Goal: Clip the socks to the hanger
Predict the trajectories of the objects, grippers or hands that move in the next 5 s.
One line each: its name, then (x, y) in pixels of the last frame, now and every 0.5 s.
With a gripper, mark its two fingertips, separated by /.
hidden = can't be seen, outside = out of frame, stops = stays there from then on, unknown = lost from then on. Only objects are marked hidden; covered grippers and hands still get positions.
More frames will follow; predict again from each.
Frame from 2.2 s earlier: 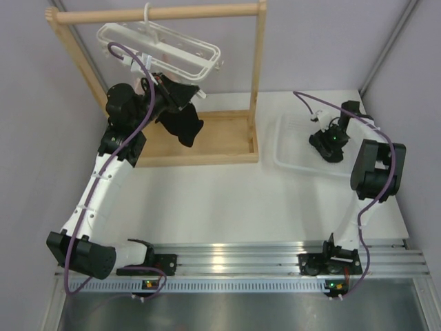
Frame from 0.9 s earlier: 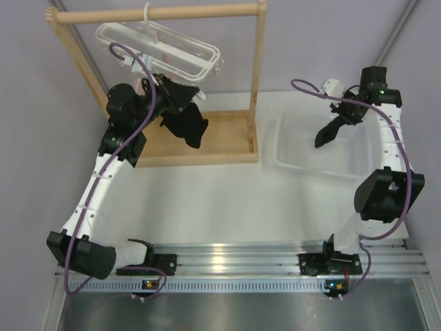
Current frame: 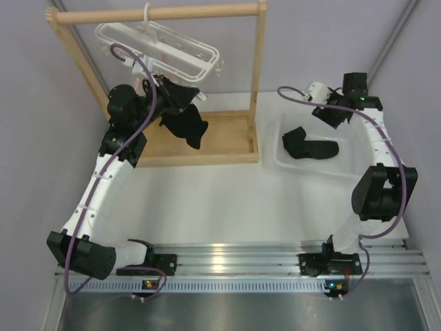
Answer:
plain black sock: (307, 146) (307, 146) (307, 146) (306, 144) (306, 139) (297, 119) (257, 120) (224, 122) (220, 115) (218, 114) (217, 109)
robot's right gripper: (326, 121)/(333, 109) (297, 135)/(304, 128) (291, 134)/(299, 130) (293, 139)/(295, 138) (299, 122)/(299, 122) (299, 101)/(299, 101) (245, 106)/(245, 105) (215, 109)/(215, 108) (212, 104)/(212, 103) (208, 103)/(208, 103) (208, 97)/(208, 96)

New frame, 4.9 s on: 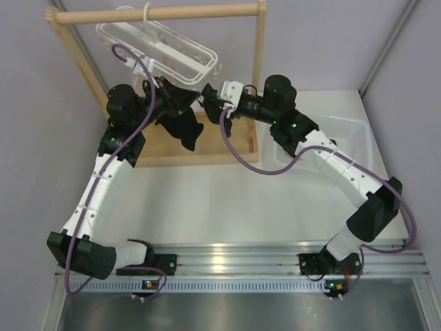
plain black sock: (217, 109) (216, 110) (196, 116) (197, 117) (198, 119) (202, 119) (202, 120) (184, 123) (161, 131) stops
black sock with white stripes: (181, 121) (179, 119) (175, 119) (174, 117) (173, 116) (177, 116) (175, 117) (164, 112) (152, 107) (153, 104) (152, 103)
pale pink socks: (152, 77) (154, 77) (146, 80) (146, 81) (146, 82) (147, 84) (147, 83) (156, 81) (172, 83) (170, 75) (170, 71)
robot's left gripper: (196, 93)/(198, 93) (186, 91)/(196, 90) (167, 86)/(177, 84) (159, 84)/(169, 81) (158, 84)/(167, 81) (158, 84)/(167, 81) (155, 84)/(163, 81) (138, 68)/(146, 64) (129, 68)/(141, 64) (151, 93)/(158, 93) (153, 101)/(163, 101)
robot's right gripper: (208, 97)/(208, 96) (207, 98)/(207, 97) (210, 115)/(214, 99) (229, 90)/(239, 74) (215, 81)/(222, 63) (207, 83)/(213, 68) (212, 75)/(213, 72) (208, 82)/(209, 79) (183, 94)/(184, 90) (172, 101)/(173, 97) (167, 107)/(168, 104)

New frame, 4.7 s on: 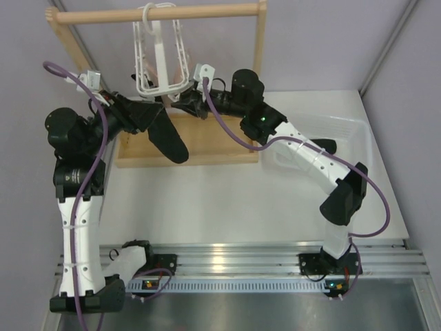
white clip hanger: (161, 52) (160, 51) (160, 49) (160, 47) (161, 43) (162, 42) (162, 44) (164, 42) (166, 41) (164, 40) (161, 41)
plain black sock: (167, 134) (159, 133) (151, 131) (149, 130) (157, 132) stops
pale pink socks: (170, 72) (171, 70) (173, 69) (176, 68) (181, 68) (182, 68) (181, 68) (183, 68) (188, 68) (182, 67) (177, 68)
robot's left gripper: (152, 101)/(161, 102) (153, 99)/(164, 99) (156, 97)/(167, 97) (164, 99)/(175, 100) (165, 99)/(171, 100) (167, 99)/(171, 99) (168, 98)/(172, 98) (167, 100)/(174, 99) (165, 100)/(176, 100) (170, 99)/(173, 99) (171, 98)/(171, 98)
robot's right gripper: (171, 103)/(172, 99) (164, 106)/(165, 102) (165, 107)/(166, 103) (166, 108)/(167, 104) (167, 107)/(168, 104) (167, 111)/(170, 102) (170, 107)/(171, 103) (172, 108)/(173, 104) (171, 108)/(172, 103) (172, 107)/(173, 103) (176, 120)/(182, 97)

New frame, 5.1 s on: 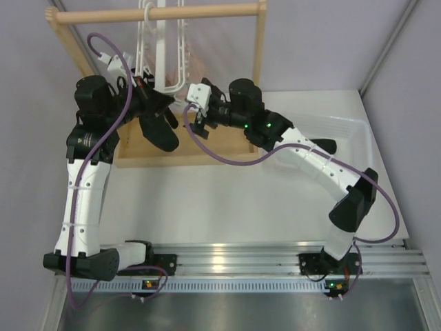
plain black sock: (308, 147) (308, 147) (308, 147) (308, 147) (307, 145) (297, 126) (256, 126) (215, 127) (202, 121) (201, 119) (198, 117)
robot's right gripper: (184, 124)/(192, 95) (246, 127)/(256, 105) (287, 135)/(296, 127) (290, 143)/(296, 136) (294, 142)/(295, 141) (298, 116)/(299, 115) (246, 124)/(246, 123) (209, 126)/(209, 125) (203, 116)/(202, 115) (201, 114)/(201, 113) (200, 112)/(200, 111)

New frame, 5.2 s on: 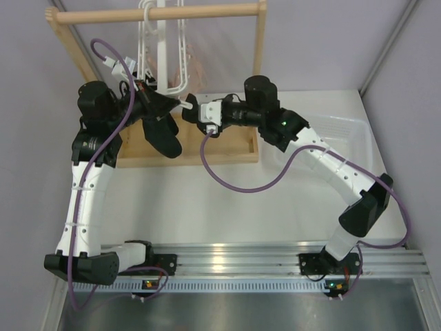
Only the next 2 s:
plain black sock: (197, 115) (195, 114) (190, 118) (183, 123) (181, 123)
pale pink socks: (179, 72) (179, 72) (177, 72) (175, 72) (170, 70)
robot's left gripper: (178, 100)/(178, 100) (177, 100)/(178, 100) (170, 100)/(182, 100) (148, 99)/(171, 103) (146, 116)/(169, 120)
robot's right gripper: (197, 109)/(197, 108) (195, 109)/(195, 108) (196, 107)/(196, 106) (202, 108)/(204, 92) (232, 129)/(244, 96)

